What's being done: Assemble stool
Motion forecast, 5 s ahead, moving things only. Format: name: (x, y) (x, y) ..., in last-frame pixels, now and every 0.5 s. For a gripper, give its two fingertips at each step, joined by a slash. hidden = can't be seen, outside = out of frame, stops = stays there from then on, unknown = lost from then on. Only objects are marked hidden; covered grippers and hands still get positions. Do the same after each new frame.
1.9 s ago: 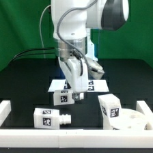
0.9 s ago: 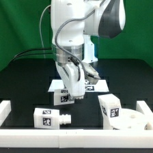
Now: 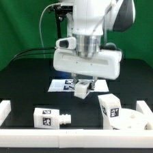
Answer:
white stool leg: (83, 89) (82, 90) (81, 92) (81, 92) (81, 92) (81, 92) (81, 92) (82, 89) (90, 67) (105, 65) (111, 69)
gripper: (79, 87)/(89, 89) (75, 86)/(85, 86) (72, 89)/(87, 89) (77, 82)/(98, 80) (76, 84)/(97, 83) (74, 87)/(95, 87) (70, 92)/(91, 94) (75, 91)/(88, 93) (86, 65)/(98, 65) (93, 65)/(105, 64) (103, 65)/(116, 64)

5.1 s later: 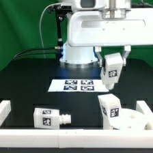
white stool leg: (112, 70) (140, 81) (138, 87) (142, 94) (144, 98) (143, 100) (142, 101) (141, 104) (141, 107) stops
gripper: (104, 66)/(117, 65) (135, 75)/(148, 76) (135, 82)/(147, 83) (145, 85)/outside (144, 90)/outside (140, 92)/(151, 94) (140, 93)/(151, 95) (139, 96)/(150, 98) (138, 101)/(149, 102) (134, 101)/outside (140, 89)/outside

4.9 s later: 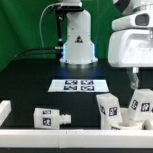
white stool leg: (141, 107) (141, 107) (141, 107) (141, 107) (141, 107) (140, 107) (137, 108) (134, 109) (128, 110) (126, 110) (130, 111)
white stool leg: (109, 110) (109, 110) (109, 110) (109, 110) (110, 109) (110, 106) (108, 102) (107, 99) (108, 99) (111, 99) (110, 103)
round white stool seat: (123, 121) (123, 121) (123, 121) (123, 121) (124, 122) (125, 121) (123, 120) (120, 119) (121, 119) (124, 121) (125, 122)
gripper: (139, 89)/outside (139, 90)/outside (144, 89)/(152, 85) outside/(144, 95) (152, 104)/(143, 99) (146, 102)/(146, 99) (145, 102)/(151, 102) (130, 105)/(144, 107) (128, 104)/(144, 109) (119, 105)/(133, 113) (124, 106)/(129, 113)

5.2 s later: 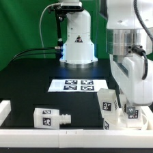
white stool leg: (131, 112) (132, 112) (133, 111) (130, 110) (130, 110) (130, 110) (130, 110) (130, 110) (130, 110) (129, 110) (128, 111)
white stool leg: (108, 105) (110, 105) (110, 105) (106, 106) (106, 106) (106, 106) (106, 106) (106, 106) (106, 106) (105, 106) (103, 105)
round white stool seat: (126, 122) (126, 122) (125, 122) (124, 122) (124, 122) (124, 122) (124, 122) (124, 122) (124, 122) (123, 122) (121, 122)
gripper: (125, 105)/(129, 112) (133, 105)/(128, 111) (135, 105)/(130, 110) (136, 96)/(137, 105) (128, 94)/(143, 101) (123, 85)/(152, 88) (122, 88)/outside (117, 87)/(140, 83) (120, 101)/(136, 94) (120, 108)/(136, 102) (121, 106)/(135, 105)

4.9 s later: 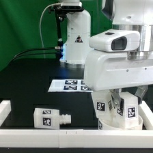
white stool leg: (128, 111) (130, 111) (131, 111) (136, 112) (137, 112) (140, 112) (142, 112) stops
white stool leg: (103, 105) (106, 104) (106, 104) (108, 104) (108, 105) (109, 107) (110, 108) stops
round white stool seat: (120, 122) (123, 122) (124, 122) (126, 122) stops
gripper: (122, 107)/(134, 104) (123, 105)/(139, 107) (125, 105)/(139, 108) (133, 104)/(137, 109) (143, 104)/(139, 109) (146, 105)/(142, 110) (139, 98)/(152, 105) (134, 98)/outside (128, 99)/outside (138, 101)/outside (141, 106)/outside

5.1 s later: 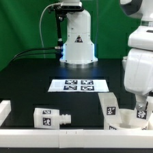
white stool leg: (142, 112) (142, 113) (133, 113) (125, 113) (117, 114) (115, 112) (113, 111) (111, 110) stops
white stool leg: (110, 109) (109, 107) (113, 104) (116, 102) (119, 99) (122, 100) (125, 100) (128, 101) stops
gripper: (142, 109)/(152, 101) (140, 107)/(148, 103) (131, 107)/(145, 107) (124, 108)/(141, 109) (112, 105)/(125, 109) (110, 103)/(122, 108) (107, 100)/(112, 104) (99, 89)/(108, 96) (93, 82)/(102, 87) (61, 89)/(71, 94) (57, 91)/(68, 96)

